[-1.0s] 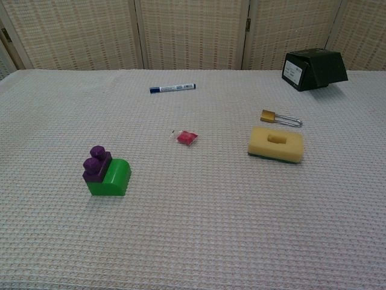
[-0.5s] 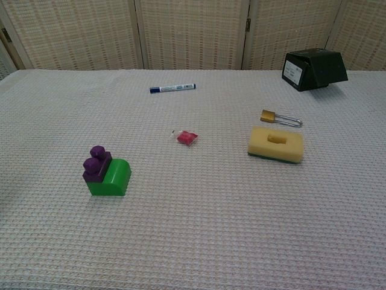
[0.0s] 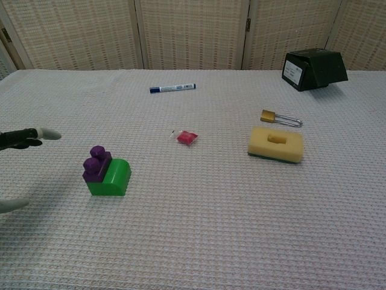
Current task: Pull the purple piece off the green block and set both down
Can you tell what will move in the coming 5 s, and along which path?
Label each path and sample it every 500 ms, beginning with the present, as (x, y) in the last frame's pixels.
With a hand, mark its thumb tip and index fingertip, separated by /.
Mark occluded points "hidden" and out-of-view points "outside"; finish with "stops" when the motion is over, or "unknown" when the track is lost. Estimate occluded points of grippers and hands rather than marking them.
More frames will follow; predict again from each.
purple toy block: (98, 165) (98, 165) (98, 165) (99, 162) (97, 163) (95, 162) (89, 151) (97, 145) (114, 127) (132, 119) (140, 118)
green toy block: (110, 178) (110, 178) (110, 178) (111, 176) (111, 176) (109, 174) (103, 161) (115, 158) (134, 142) (153, 135) (160, 135)
left robot hand: (28, 202)/(60, 137) (74, 182)/(95, 129) (88, 181)/(105, 139) (99, 176)/(111, 146) (100, 176)/(109, 150) (97, 178)/(107, 150) (93, 168)/(100, 137) (102, 162)/(107, 131) (121, 145)/(124, 112) (140, 138)/(142, 102) (149, 138)/(149, 101)
right robot hand: outside outside outside outside outside outside outside (351, 163)/(317, 108) (263, 166)/(237, 117) (203, 151)/(187, 106) (179, 147)/(166, 102)

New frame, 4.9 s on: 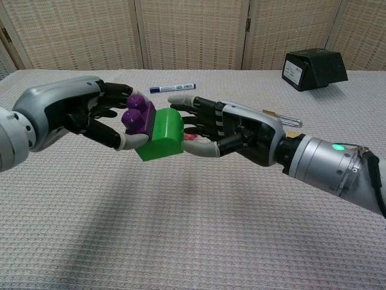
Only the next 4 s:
purple toy block: (139, 118) (145, 118) (142, 114) (141, 108) (130, 107) (105, 137) (110, 156) (119, 170) (120, 173)
green toy block: (160, 134) (160, 137) (159, 132) (168, 135) (200, 132) (242, 151) (275, 176) (270, 178) (267, 178)
left robot hand: (148, 137)/(149, 101) (154, 139)/(151, 100) (151, 134)/(148, 97) (149, 126)/(148, 90) (137, 126)/(138, 90) (110, 154)/(115, 123) (113, 173)/(122, 144) (106, 161)/(118, 117) outside
right robot hand: (182, 145)/(169, 100) (168, 154)/(157, 109) (166, 147)/(163, 109) (176, 150)/(177, 113) (208, 148)/(205, 109) (254, 167)/(233, 131) (291, 190)/(261, 159) (322, 168)/(279, 118) outside

